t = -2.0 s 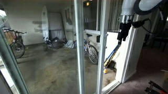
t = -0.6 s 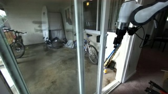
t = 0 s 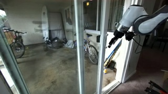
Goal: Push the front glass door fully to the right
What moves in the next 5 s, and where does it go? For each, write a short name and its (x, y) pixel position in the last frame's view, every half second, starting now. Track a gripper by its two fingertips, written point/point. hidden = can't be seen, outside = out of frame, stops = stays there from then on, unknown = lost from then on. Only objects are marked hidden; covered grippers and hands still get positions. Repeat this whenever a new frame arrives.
gripper: (113, 44)/(109, 47) (112, 41)/(108, 44) (112, 41)/(108, 44) (110, 38)/(105, 40) (111, 37)/(106, 39) (113, 38)/(107, 40) (111, 42)/(106, 44) (108, 41)/(103, 43) (109, 38)/(103, 40) (108, 37)/(103, 38) (108, 37)/(102, 39)

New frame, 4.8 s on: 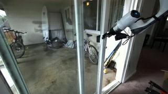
white-framed sliding glass door: (55, 46) (55, 46) (55, 46) (55, 46) (56, 46) (59, 46) (62, 46) (64, 46) (67, 45) (71, 45) (76, 45)
gripper: (108, 37)/(102, 39) (108, 37)/(102, 39) (107, 38)/(102, 39) (106, 39)/(102, 39) (107, 39)/(103, 39) (109, 38)/(105, 38) (111, 38)/(107, 38) (112, 38)/(108, 38) (114, 38)/(110, 37) (116, 38)/(112, 37) (119, 37)/(115, 37)

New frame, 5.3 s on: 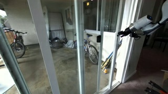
white-framed sliding glass door: (80, 45) (84, 45) stops
gripper: (121, 37)/(117, 36) (122, 37)/(118, 37) (122, 39)/(118, 39) (121, 43)/(118, 44) (117, 43)/(114, 44) (117, 41)/(113, 42) (120, 42)/(115, 43) (123, 43)/(118, 45) (123, 43)/(117, 44) (121, 41)/(117, 42) (119, 40)/(117, 40)

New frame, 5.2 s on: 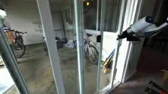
white-framed sliding glass door: (84, 45) (84, 45) (84, 45) (84, 45) (84, 45) (85, 45) (89, 44) (94, 44) (100, 44) (103, 43) (103, 43)
gripper: (117, 39)/(117, 39) (116, 37)/(116, 37) (117, 36)/(117, 36) (117, 37)/(117, 37) (117, 38)/(117, 38) (117, 37)/(117, 37) (119, 36)/(119, 36) (122, 36)/(121, 36) (125, 35)/(125, 35) (127, 38)/(127, 38) (124, 45)/(124, 45)

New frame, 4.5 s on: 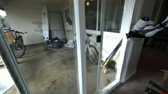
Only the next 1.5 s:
gripper: (127, 38)/(127, 38) (124, 45)/(124, 45) (122, 46)/(122, 46) (123, 46)/(122, 46)

